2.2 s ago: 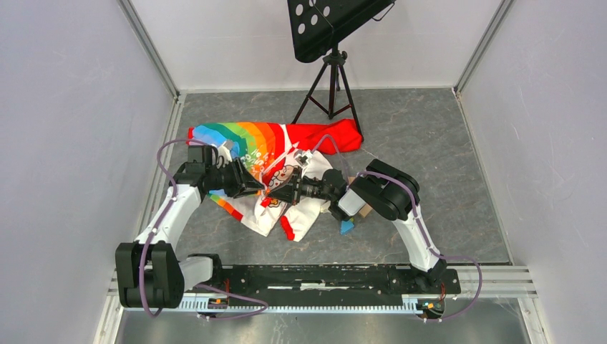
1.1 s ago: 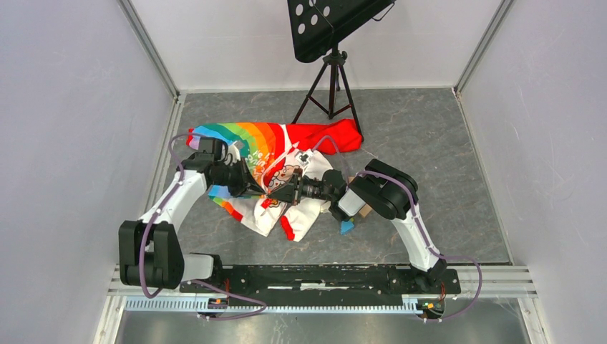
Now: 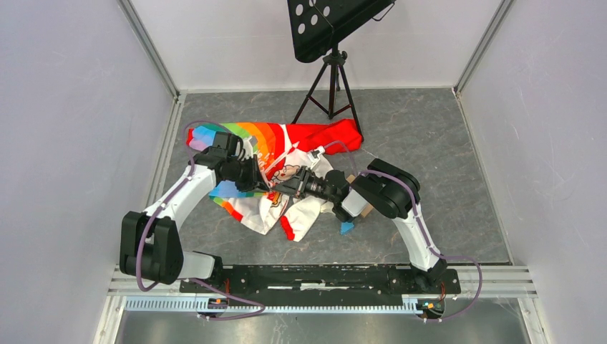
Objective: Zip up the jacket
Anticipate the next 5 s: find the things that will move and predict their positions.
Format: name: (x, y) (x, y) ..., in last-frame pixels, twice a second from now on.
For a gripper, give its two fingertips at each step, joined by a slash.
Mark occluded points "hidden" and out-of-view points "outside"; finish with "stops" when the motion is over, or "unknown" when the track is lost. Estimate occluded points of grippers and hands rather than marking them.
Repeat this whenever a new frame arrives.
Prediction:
robot's left gripper: (268, 190)/(268, 190) (267, 188)/(267, 188) (263, 189)/(263, 189) (263, 189)/(263, 189) (245, 184)/(256, 180) (250, 195)/(260, 185) (248, 186)/(261, 177) (258, 184)/(263, 181) (260, 186)/(262, 185) stops

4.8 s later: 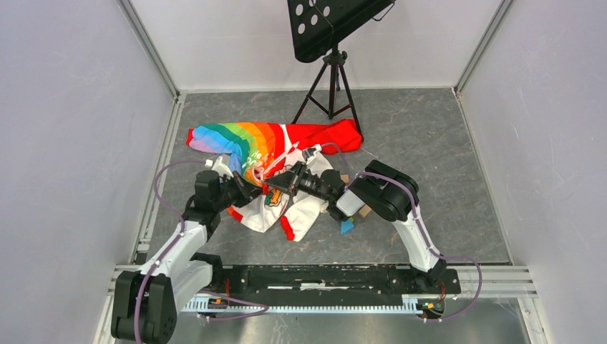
robot's left gripper: (264, 190)/(264, 190) (252, 188)/(262, 182) (251, 181)/(258, 174) (256, 181)/(260, 177) (258, 183)/(260, 181) (259, 183)/(259, 183) (260, 188)/(260, 188) stops
robot's right gripper: (266, 179)/(266, 179) (270, 182)/(270, 182) (270, 182)/(270, 182) (270, 182)/(270, 182) (270, 182)/(270, 182) (269, 182)/(269, 182) (274, 188)/(276, 189) (280, 192)/(288, 175) (269, 205)/(275, 184) (262, 198)/(271, 181) (257, 205)/(267, 186)

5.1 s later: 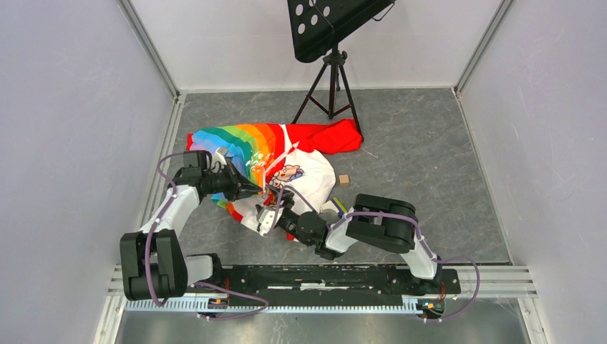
robot's right gripper: (256, 203)/(266, 185) (261, 199)/(270, 185) (262, 204)/(273, 187) (258, 201)/(269, 183) (262, 201)/(273, 183) (264, 201)/(274, 185) (261, 198)/(271, 183) (261, 194)/(269, 183) (266, 195)/(275, 183) stops

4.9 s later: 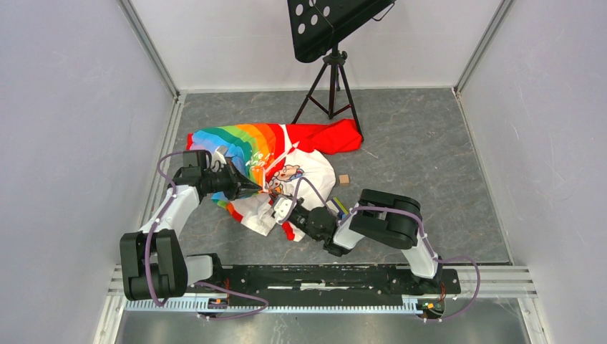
robot's left gripper: (261, 188)/(261, 188) (261, 188)/(261, 188) (262, 191)/(262, 191) (260, 190)/(260, 190) (254, 196)/(254, 196) (251, 200)/(261, 193) (258, 214)/(264, 200) (262, 201)/(263, 195) (259, 201)/(260, 196) (253, 197)/(253, 197) (232, 187)/(232, 187)
robot's right gripper: (269, 193)/(270, 191) (270, 194)/(270, 194) (267, 185)/(267, 185) (261, 171)/(261, 171) (262, 178)/(262, 178) (271, 189)/(271, 189) (270, 188)/(270, 188) (270, 187)/(270, 187) (270, 187)/(270, 187) (268, 186)/(268, 186) (249, 173)/(249, 173)

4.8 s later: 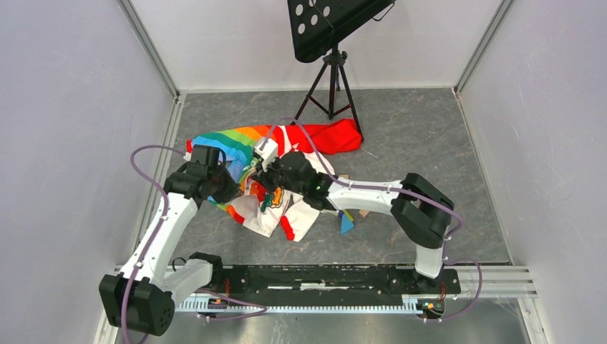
robot's left gripper: (241, 192)/(241, 192) (224, 184)/(224, 184) (229, 187)/(229, 187) (232, 187)/(232, 187) (226, 207)/(241, 192) (240, 217)/(250, 204) (240, 209)/(245, 204) (237, 191)/(237, 191) stops
robot's right gripper: (253, 174)/(253, 174) (243, 168)/(243, 168) (250, 182)/(250, 182) (262, 188)/(262, 188) (262, 197)/(273, 186) (265, 199)/(274, 191) (265, 199)/(275, 188) (255, 211)/(258, 193) (249, 211)/(252, 199) (241, 208)/(242, 201) (239, 202)/(239, 202)

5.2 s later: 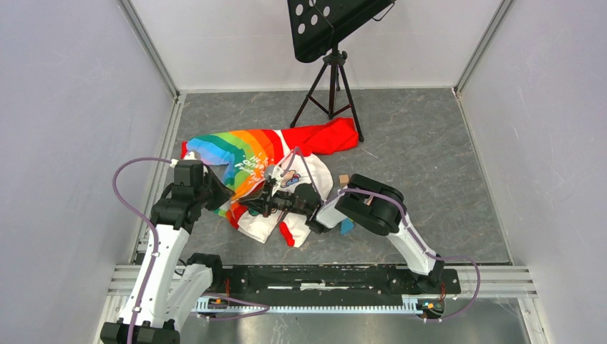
robot's left gripper: (233, 192)/(233, 192) (227, 191)/(227, 191) (222, 200)/(236, 185) (235, 208)/(242, 198) (240, 198)/(241, 195) (243, 201)/(245, 197) (240, 199)/(240, 199) (221, 188)/(221, 188) (219, 188)/(219, 188) (204, 190)/(225, 172) (240, 161)/(258, 165)
robot's right gripper: (240, 201)/(240, 201) (249, 192)/(249, 192) (251, 200)/(251, 200) (250, 204)/(250, 204) (249, 208)/(249, 208) (250, 206)/(250, 206) (250, 198)/(250, 198) (271, 154)/(271, 154) (299, 134)/(302, 130) (317, 151)/(339, 133) (363, 149)/(393, 134)

